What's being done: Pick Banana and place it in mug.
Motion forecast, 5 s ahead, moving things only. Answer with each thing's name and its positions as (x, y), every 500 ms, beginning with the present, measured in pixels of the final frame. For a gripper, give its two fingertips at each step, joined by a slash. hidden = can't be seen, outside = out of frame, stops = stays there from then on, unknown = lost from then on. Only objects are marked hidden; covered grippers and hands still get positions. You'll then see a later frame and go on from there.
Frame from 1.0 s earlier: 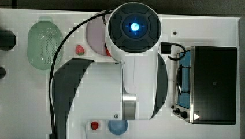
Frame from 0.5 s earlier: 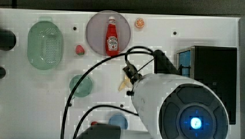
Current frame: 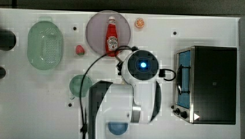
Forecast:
peeled yellow toy banana: (127, 82) hidden hidden hidden (124, 79) (121, 78) hidden (79, 88) (77, 87) (81, 87) hidden
gripper: (137, 86)/(123, 72) (135, 91)/(120, 86) (136, 86)/(121, 83) (134, 86)/(123, 85) (130, 83)/(123, 83) (128, 77)/(120, 77) (111, 81)/(102, 79) (82, 95)/(73, 93) (77, 93)/(69, 89) (87, 100)/(73, 92) (86, 94)/(70, 85)

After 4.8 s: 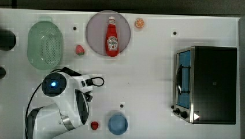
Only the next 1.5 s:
gripper: (86, 97)/(70, 89) (98, 86)/(82, 75) (141, 82)/(127, 63) (171, 95)/(156, 69)

